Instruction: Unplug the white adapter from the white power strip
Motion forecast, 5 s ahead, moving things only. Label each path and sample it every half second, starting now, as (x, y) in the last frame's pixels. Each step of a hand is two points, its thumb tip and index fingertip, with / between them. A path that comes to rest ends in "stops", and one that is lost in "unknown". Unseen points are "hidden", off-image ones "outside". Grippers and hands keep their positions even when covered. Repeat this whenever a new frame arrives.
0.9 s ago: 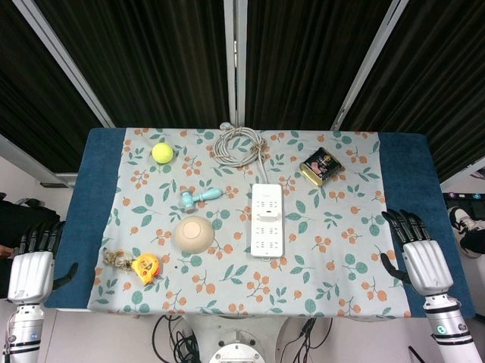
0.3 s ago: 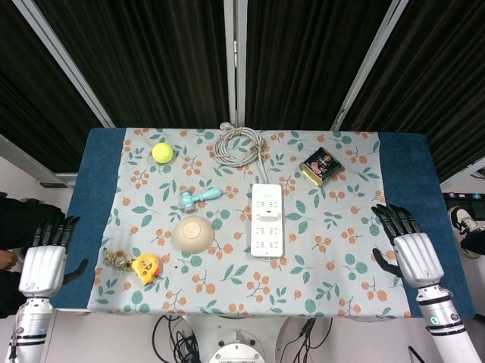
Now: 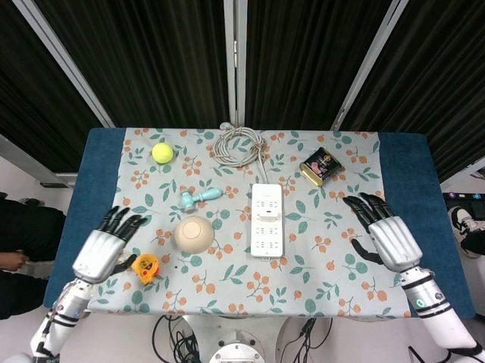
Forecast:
white adapter: (268, 216) (268, 216) (268, 216) (268, 216) (268, 216) (269, 216) (269, 215) (271, 213) (274, 208) (294, 210) (292, 214)
left robot hand: (135, 256)/(146, 219) (225, 275)/(253, 255) (241, 272)/(269, 252) (243, 273)/(271, 252) (245, 274)/(273, 253) (245, 273)/(273, 252) (245, 271)/(272, 250) (243, 269)/(270, 247) (242, 268)/(269, 246) (234, 261)/(260, 236) (179, 228)/(192, 194)
right robot hand: (352, 240)/(343, 199) (298, 228)/(277, 192) (278, 225)/(257, 193) (274, 224)/(255, 196) (271, 223)/(256, 204) (269, 222)/(258, 208) (270, 221)/(260, 207) (274, 219)/(264, 206) (280, 214)/(270, 200) (300, 216)/(292, 202) (311, 220)/(300, 189)

